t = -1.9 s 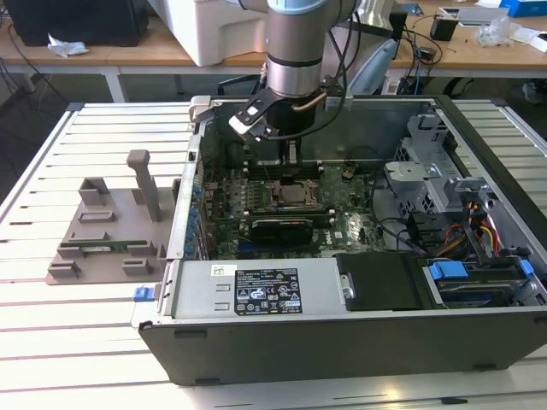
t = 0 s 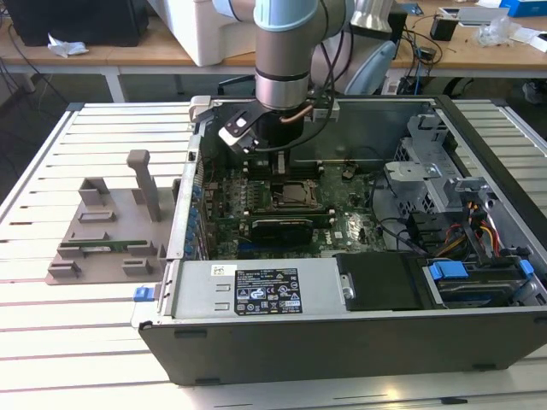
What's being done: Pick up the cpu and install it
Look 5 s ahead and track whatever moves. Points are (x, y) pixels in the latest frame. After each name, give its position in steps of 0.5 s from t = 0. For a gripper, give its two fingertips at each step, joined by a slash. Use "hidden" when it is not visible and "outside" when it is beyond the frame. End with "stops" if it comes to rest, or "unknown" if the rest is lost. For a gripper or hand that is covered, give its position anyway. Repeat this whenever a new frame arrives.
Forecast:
black robot gripper: (276, 192)/(276, 190) (285, 193)/(285, 190) (294, 193)/(294, 190) (302, 193)/(302, 190) (296, 192)/(296, 190) (286, 192)/(286, 190) (278, 193)/(278, 190) (275, 193)/(275, 191) (280, 194)/(280, 191) (285, 190)/(285, 188) (290, 186)/(290, 183)

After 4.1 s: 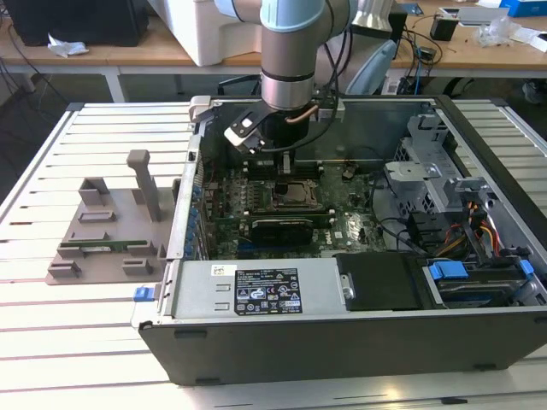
black robot gripper: (281, 194)/(281, 191) (286, 189)/(286, 187) (291, 185)/(291, 182) (294, 177)/(294, 175) (295, 169)/(295, 166) (296, 160)/(296, 157) stops

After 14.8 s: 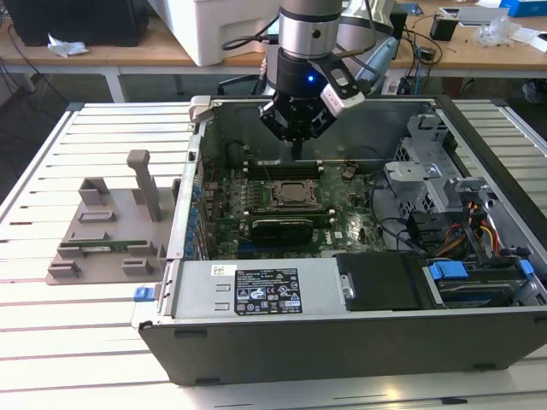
metal CPU socket lever: (267, 173) (267, 173) (267, 173) (267, 173) (267, 173) (267, 173) (267, 173) (267, 173) (267, 173) (271, 173) (278, 173)
black robot gripper: (295, 160)/(298, 160) (294, 160)/(298, 160) (288, 160)/(292, 160) (282, 161)/(286, 161) (278, 161)/(282, 161) (275, 161)/(279, 161) (274, 161)/(277, 161) (272, 160)/(276, 160) stops

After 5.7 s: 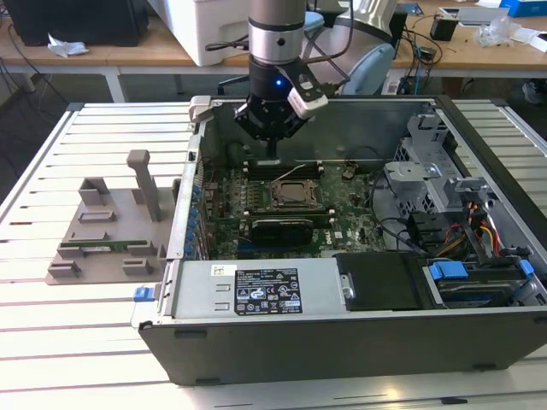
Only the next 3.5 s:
black robot gripper: (270, 158)/(273, 158) (272, 160)/(275, 160) (274, 163)/(277, 163) (275, 165)/(279, 165) (277, 167)/(281, 167) (279, 169)/(282, 169) (281, 172)/(284, 172) (283, 174)/(286, 174)

